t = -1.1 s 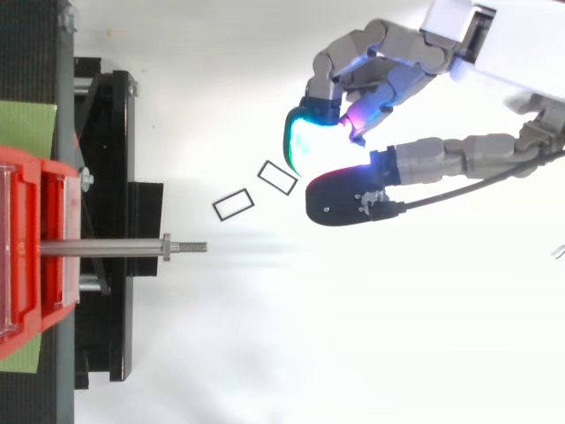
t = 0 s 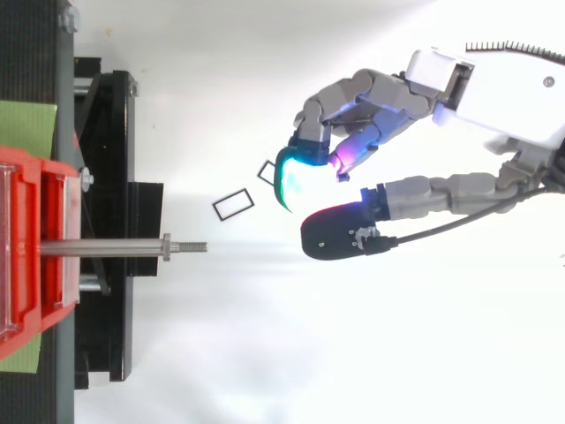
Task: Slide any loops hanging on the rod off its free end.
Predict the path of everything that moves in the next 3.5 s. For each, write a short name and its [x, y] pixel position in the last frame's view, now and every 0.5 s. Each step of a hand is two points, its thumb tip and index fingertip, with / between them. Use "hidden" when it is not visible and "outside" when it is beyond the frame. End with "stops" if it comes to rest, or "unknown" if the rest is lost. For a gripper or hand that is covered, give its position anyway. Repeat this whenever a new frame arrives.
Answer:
robot hand: [306, 222]/[294, 209] [312, 220]/[303, 211] [317, 223]/[309, 212] [320, 218]/[314, 211] [318, 218]/[311, 211] [309, 220]/[301, 211] [297, 222]/[287, 212] [296, 223]/[286, 213]

